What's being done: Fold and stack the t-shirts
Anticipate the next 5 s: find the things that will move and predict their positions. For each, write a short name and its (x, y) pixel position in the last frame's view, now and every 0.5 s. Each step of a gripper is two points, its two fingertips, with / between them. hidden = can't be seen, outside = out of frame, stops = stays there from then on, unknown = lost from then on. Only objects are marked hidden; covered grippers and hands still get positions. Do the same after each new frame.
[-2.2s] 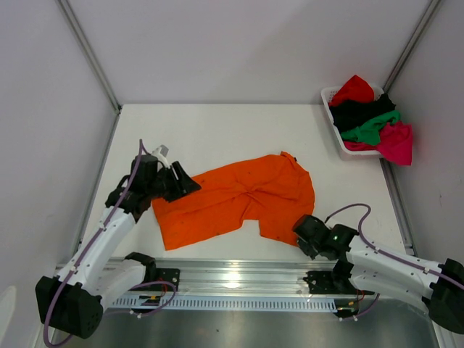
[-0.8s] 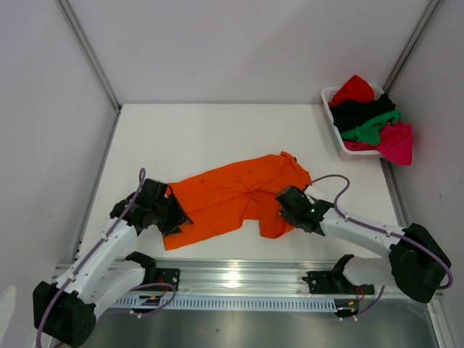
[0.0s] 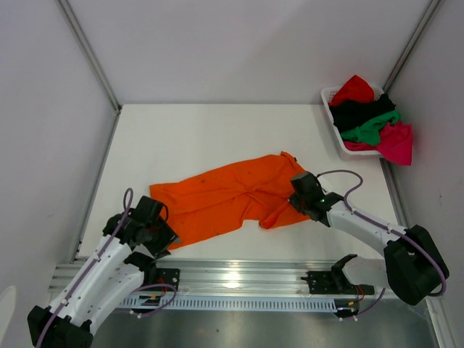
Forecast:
orange t-shirt: (239, 197) (239, 196) (239, 196) (239, 196) (239, 196) (239, 196) (239, 196) (239, 194) (240, 190) (241, 185) (240, 181)
robot's left gripper: (170, 252)/(179, 243) (161, 252)/(169, 242) (165, 251)/(173, 240) (166, 257)/(174, 247) (168, 254)/(175, 244) (170, 249)/(173, 245) (171, 245)/(171, 245) (167, 225)/(167, 225) (163, 216)/(163, 216) (156, 208)/(156, 208) (147, 197)/(147, 197)
robot's right gripper: (292, 199)/(292, 199) (297, 191)/(297, 191) (299, 189)/(299, 189) (298, 189)/(298, 189) (298, 189)/(298, 189) (298, 190)/(298, 190) (298, 191)/(298, 191) (297, 189)/(297, 189) (303, 170)/(303, 170) (306, 159)/(306, 159) (307, 146)/(307, 146)

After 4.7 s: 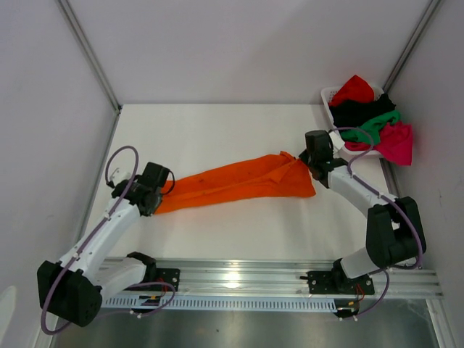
orange t-shirt: (241, 181) (239, 180) (237, 179) (234, 177) stops
robot's left gripper: (150, 204)/(150, 204) (152, 192)/(152, 192) (159, 182)/(159, 182) (148, 186)/(148, 186) (145, 187)/(145, 187) (147, 189)/(147, 189) (149, 186)/(149, 186) (150, 186)/(150, 186) (150, 188)/(150, 188) (144, 188)/(156, 177) (149, 188)/(162, 177)
robot's right gripper: (308, 154)/(308, 154) (304, 145)/(304, 145) (302, 143)/(302, 143) (302, 144)/(302, 144) (302, 145)/(302, 145) (298, 138)/(298, 138) (293, 139)/(293, 139) (289, 137)/(289, 137) (289, 138)/(289, 138) (285, 140)/(293, 143) (286, 135)/(294, 139)

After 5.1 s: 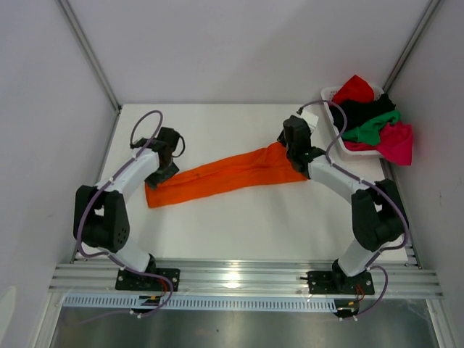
robot's left gripper: (154, 188)/(167, 177) (159, 191)/(173, 182) (160, 192)/(174, 183) (164, 195)/(178, 187) (165, 194)/(179, 187) (167, 195)/(181, 188) (171, 195)/(185, 188) stops
robot's right gripper: (286, 132)/(295, 136) (282, 153)/(289, 158) (276, 162)/(283, 167) (275, 161)/(282, 165) (274, 156)/(280, 160) (271, 155)/(277, 159) (271, 156)/(277, 160) (267, 148)/(273, 151) (264, 151)/(270, 154) (258, 148)/(264, 152) (252, 150)/(259, 153)

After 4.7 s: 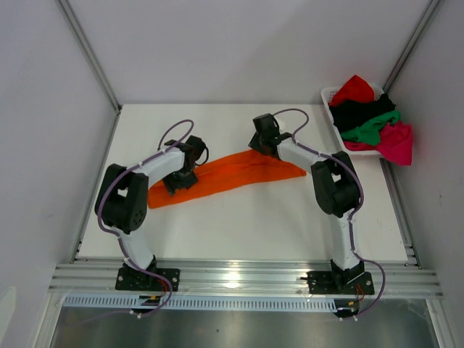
robot's right gripper: (253, 145)/(259, 148) (253, 151)/(260, 154) (256, 139)/(262, 142) (258, 151)/(264, 154) (260, 155)/(266, 158) (264, 159)/(264, 159) (265, 159)/(265, 159) (262, 158)/(267, 161) (264, 161)/(264, 161) (262, 153)/(262, 153) (262, 155)/(262, 156)

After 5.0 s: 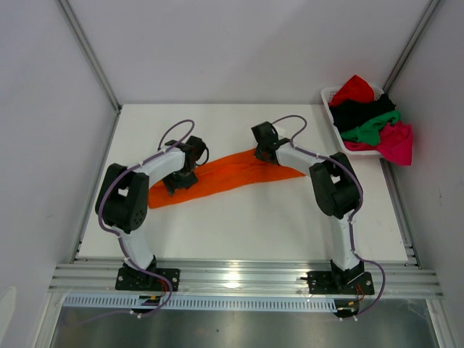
robot's right gripper: (262, 155)/(262, 155) (261, 151)/(268, 154) (264, 154)/(271, 158) (263, 158)/(270, 161) (265, 166)/(265, 166) (264, 165)/(264, 165) (263, 158)/(263, 158) (260, 155)/(263, 156) (263, 155)/(268, 157) (263, 157)/(268, 159) (262, 159)/(267, 160)

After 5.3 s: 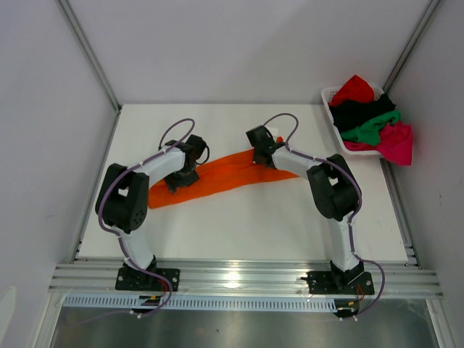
orange t-shirt: (232, 173) (232, 173) (232, 173) (231, 170) (230, 169) (230, 169) (230, 169) (230, 170) (234, 174) (240, 181) (245, 186)
robot's left gripper: (173, 192)/(187, 185) (173, 192)/(187, 185) (173, 192)/(187, 185) (172, 192)/(187, 185) (173, 192)/(187, 185) (169, 187)/(184, 179) (160, 158)/(179, 148) (159, 152)/(178, 144) (156, 152)/(176, 145) (153, 150)/(174, 143) (155, 148)/(176, 142)
robot's right gripper: (262, 158)/(262, 158) (262, 155)/(262, 155) (257, 146)/(257, 146) (248, 140)/(248, 140) (244, 147)/(250, 147) (251, 146)/(258, 146) (230, 159)/(236, 159) (199, 180)/(204, 180) (187, 182)/(192, 182) (199, 192)/(204, 192) (235, 220)/(240, 220)

